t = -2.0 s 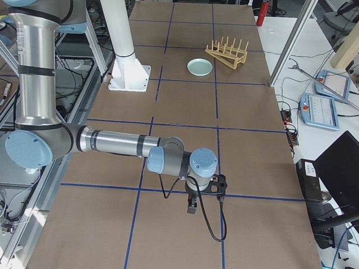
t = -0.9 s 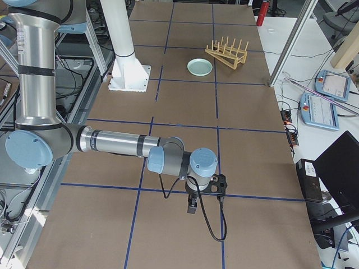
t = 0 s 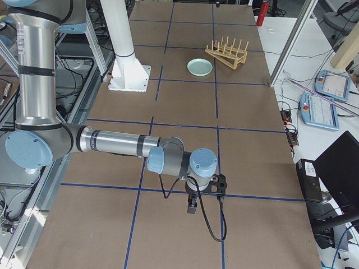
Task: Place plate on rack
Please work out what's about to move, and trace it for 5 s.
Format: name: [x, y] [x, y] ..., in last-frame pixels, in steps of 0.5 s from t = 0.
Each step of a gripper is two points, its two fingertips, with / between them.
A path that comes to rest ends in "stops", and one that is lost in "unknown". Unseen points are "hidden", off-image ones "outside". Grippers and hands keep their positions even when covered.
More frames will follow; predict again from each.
pale green plate: [200, 67] [200, 67] [200, 67] [200, 67] [200, 67] [200, 67] [199, 68] [199, 62] [198, 55] [203, 41] [208, 26]
robot's left gripper: [220, 4]/[217, 9] [211, 22]/[209, 28] [199, 47]/[198, 54] [197, 65]/[197, 73] [196, 72]/[196, 80] [196, 73]/[196, 81] [196, 77]/[196, 79] [196, 76]/[196, 76] [198, 56]/[198, 56] [211, 28]/[211, 28] [215, 18]/[215, 18]

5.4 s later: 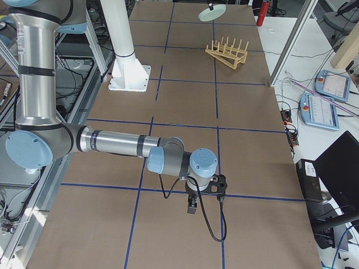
pale green plate: [212, 13] [215, 15] [217, 17] [221, 20] [236, 24] [244, 27] [245, 29] [243, 32] [242, 36] [240, 40] [240, 41]
robot's left gripper: [212, 13]/[212, 13] [211, 11]/[211, 11] [217, 13]/[217, 13] [227, 11]/[227, 11] [239, 16]/[239, 16] [246, 19]/[246, 18] [246, 21]/[247, 21] [243, 26]/[243, 26] [242, 29]/[243, 29] [242, 33]/[242, 32] [242, 34]/[242, 33]

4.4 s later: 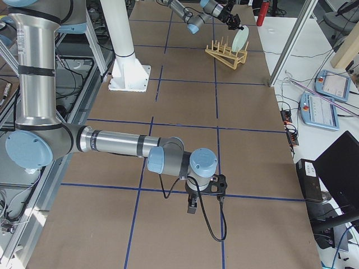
robot's left gripper: [242, 32]/[242, 32] [242, 34]/[242, 33] [239, 36]/[243, 30] [238, 36]/[242, 29] [234, 29]/[236, 27] [228, 19]/[227, 22] [228, 7]/[224, 14] [223, 2]/[219, 8] outside/[213, 0] outside outside

